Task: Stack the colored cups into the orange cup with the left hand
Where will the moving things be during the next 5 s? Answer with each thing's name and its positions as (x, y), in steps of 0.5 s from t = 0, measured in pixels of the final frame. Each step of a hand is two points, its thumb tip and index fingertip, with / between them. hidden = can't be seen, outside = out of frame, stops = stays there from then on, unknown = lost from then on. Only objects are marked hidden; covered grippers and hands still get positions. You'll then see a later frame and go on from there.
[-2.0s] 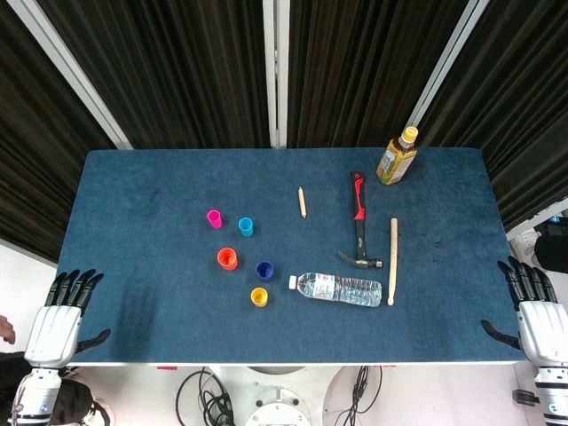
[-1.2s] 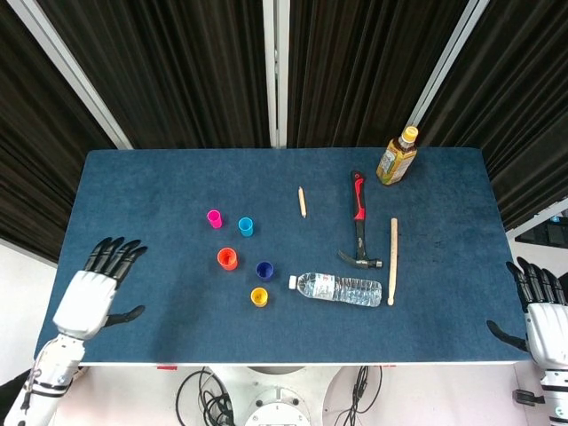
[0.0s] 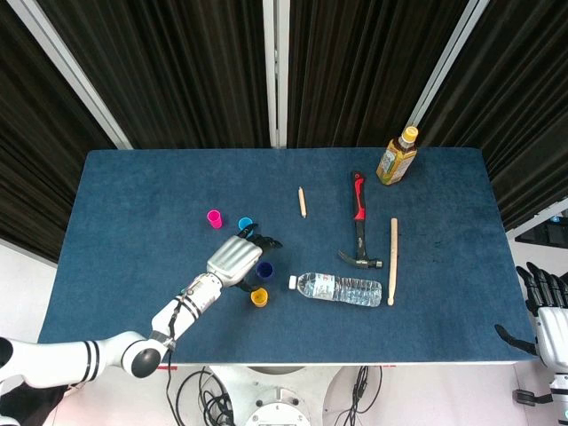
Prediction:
dark blue cup: (264, 271) (264, 271) (264, 271) (264, 270) (264, 259) (228, 250) (227, 253) (227, 257) hidden (227, 257) (227, 257)
left robot hand: (258, 288)/(281, 246) (263, 287)/(280, 256) (262, 286)/(278, 262) (261, 283)/(272, 264) (261, 274)/(272, 253) (229, 263)/(235, 244) (229, 264)/(234, 246) (225, 265)/(242, 226) (234, 281)/(251, 255) (246, 310)/(268, 285) (249, 313)/(273, 287)

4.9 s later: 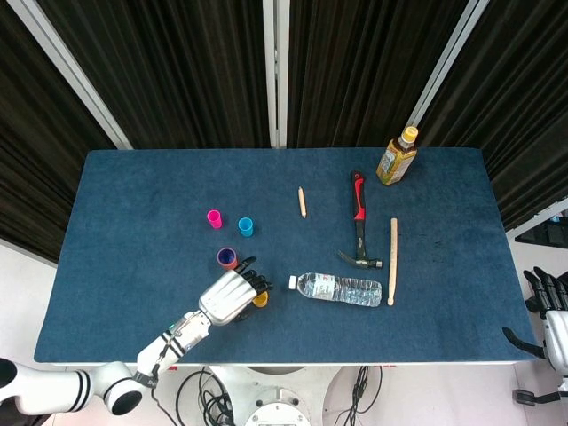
yellow cup: (259, 297) (259, 297) (258, 298) (257, 296) (233, 261) (227, 255) stops
left robot hand: (248, 313)/(272, 288) (251, 311)/(273, 287) (253, 311)/(269, 295) (253, 310)/(266, 292) (234, 272)/(240, 254) (227, 267)/(232, 246) (222, 267)/(236, 233) (218, 247)/(230, 203) (226, 233)/(237, 189) (239, 237)/(254, 199) (243, 240)/(253, 216)
right robot hand: (503, 328)/(524, 272) (502, 329)/(523, 272) (503, 330)/(524, 273) (503, 331)/(524, 274) (498, 332)/(516, 274) (499, 330)/(516, 273) (497, 329)/(515, 272) (496, 329)/(513, 272) (489, 330)/(503, 272) stops

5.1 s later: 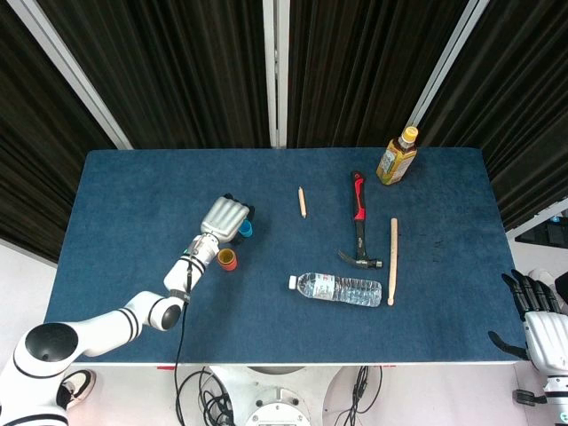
light blue cup: (245, 228) (246, 228) (242, 233) (214, 256) (216, 252) (224, 256) stops
left robot hand: (242, 240)/(250, 219) (243, 239)/(251, 219) (242, 242)/(246, 224) (216, 267)/(217, 248) (216, 263)/(219, 243) (220, 265)/(227, 241) (211, 244)/(220, 204) (209, 234)/(217, 191) (214, 233)/(222, 202) (217, 229)/(220, 212) (222, 233)/(224, 216)

